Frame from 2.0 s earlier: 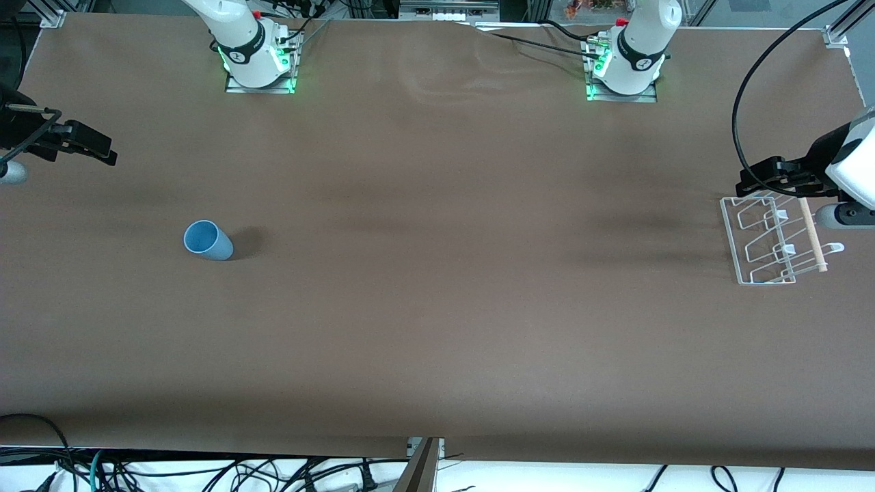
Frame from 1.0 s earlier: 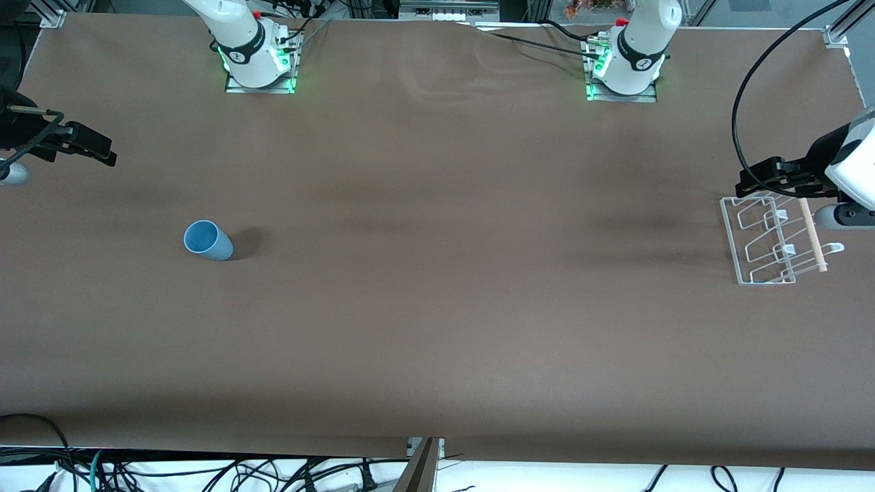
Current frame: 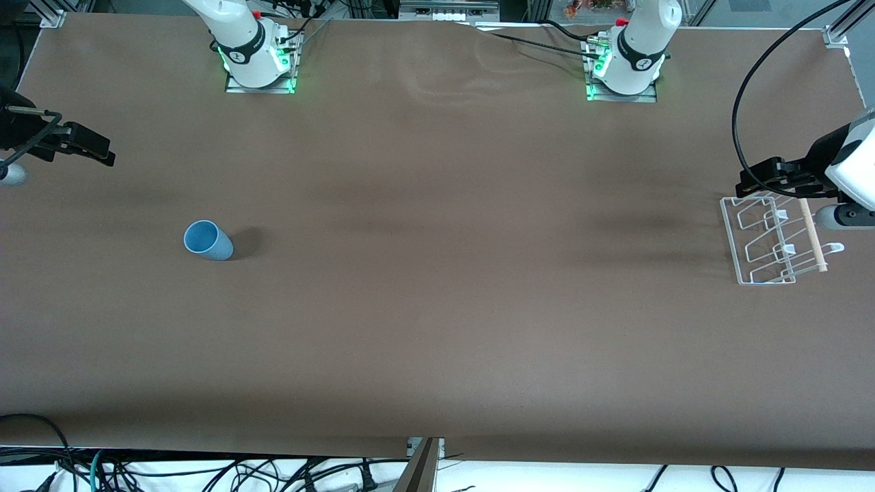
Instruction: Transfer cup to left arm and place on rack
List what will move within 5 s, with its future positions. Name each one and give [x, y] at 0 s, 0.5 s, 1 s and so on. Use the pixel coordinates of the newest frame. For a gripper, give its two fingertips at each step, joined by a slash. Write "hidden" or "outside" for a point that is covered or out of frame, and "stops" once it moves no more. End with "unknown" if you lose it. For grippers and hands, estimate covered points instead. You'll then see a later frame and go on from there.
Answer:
blue plastic cup: [208, 241] [208, 241] [208, 241] [208, 241] [208, 241] [208, 241] [208, 241] [209, 238] [213, 229] [262, 215] [345, 215]
robot's left gripper: [739, 192]/[794, 192] [739, 192]/[794, 192] [739, 192]/[794, 192] [739, 192]/[794, 192] [739, 192]/[794, 192] [738, 192]/[793, 192] [737, 192]/[792, 192] [736, 192]/[790, 193] [729, 192]/[783, 193] [705, 196]/[754, 203] [657, 187]/[691, 227]
robot's right gripper: [54, 156]/[110, 161] [55, 155]/[110, 160] [55, 155]/[110, 159] [54, 156]/[110, 161] [98, 197]/[147, 201] [140, 234]/[182, 235] [161, 234]/[194, 234] [189, 235]/[193, 235] [188, 231]/[190, 231] [240, 211]/[243, 211] [329, 211]/[331, 211]

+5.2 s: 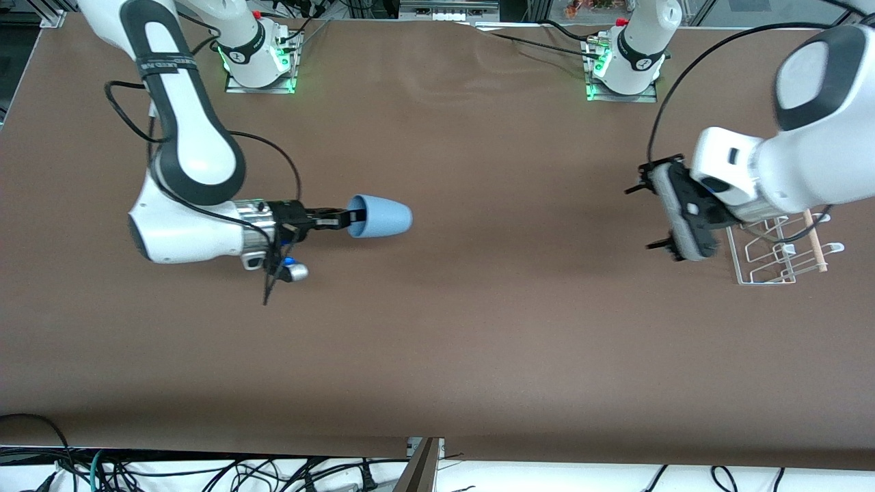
blue plastic cup: [379, 217] [449, 218] [489, 216] [496, 213] [499, 212] [499, 212] [555, 227] [625, 242] hidden [839, 186] [826, 174]
robot's left gripper: [633, 193]/[654, 242] [558, 199]/[563, 249] [532, 202]/[533, 249] [511, 204]/[512, 249] [507, 209]/[509, 243] [506, 210]/[509, 242] [550, 218]/[555, 252] [684, 228]/[693, 261] [812, 191]/[821, 225] [852, 167]/[854, 200] [847, 158]/[848, 189]
robot's right gripper: [359, 214]/[361, 214] [443, 216]/[444, 216] [472, 214]/[473, 215] [487, 208]/[488, 208] [487, 209]/[488, 209] [485, 209]/[489, 210] [470, 208]/[489, 210] [386, 199]/[417, 192] [241, 191]/[285, 187] [123, 197]/[176, 189] [47, 177]/[106, 170]

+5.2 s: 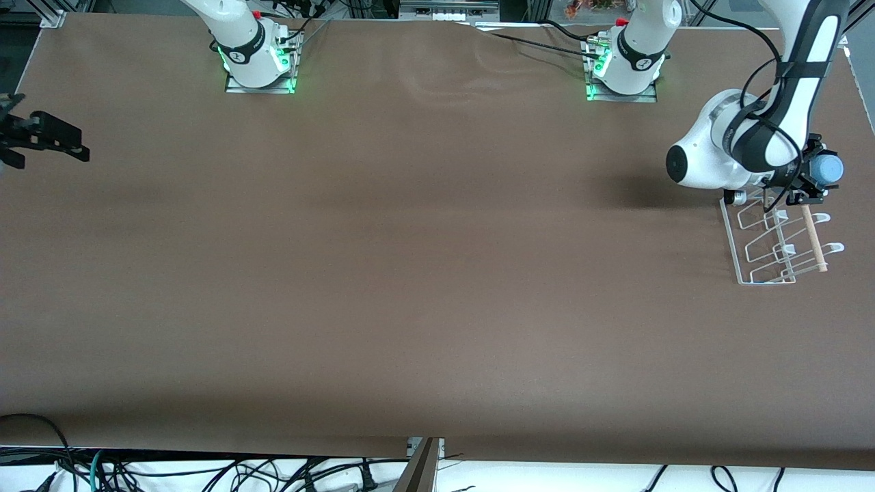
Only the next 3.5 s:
blue plastic cup: [822, 169] [811, 171] [793, 180] hidden hidden [749, 198] stops
robot's left gripper: [839, 156]/[840, 187] [827, 160]/[829, 189] [809, 169]/[811, 197] [807, 172]/[811, 209] [799, 179]/[827, 213] [812, 204]/[863, 234] [790, 221]/[856, 242] [752, 203]/[809, 201]
robot's right gripper: [27, 164]/[86, 157] [43, 159]/[99, 156] [54, 157]/[108, 156] stops

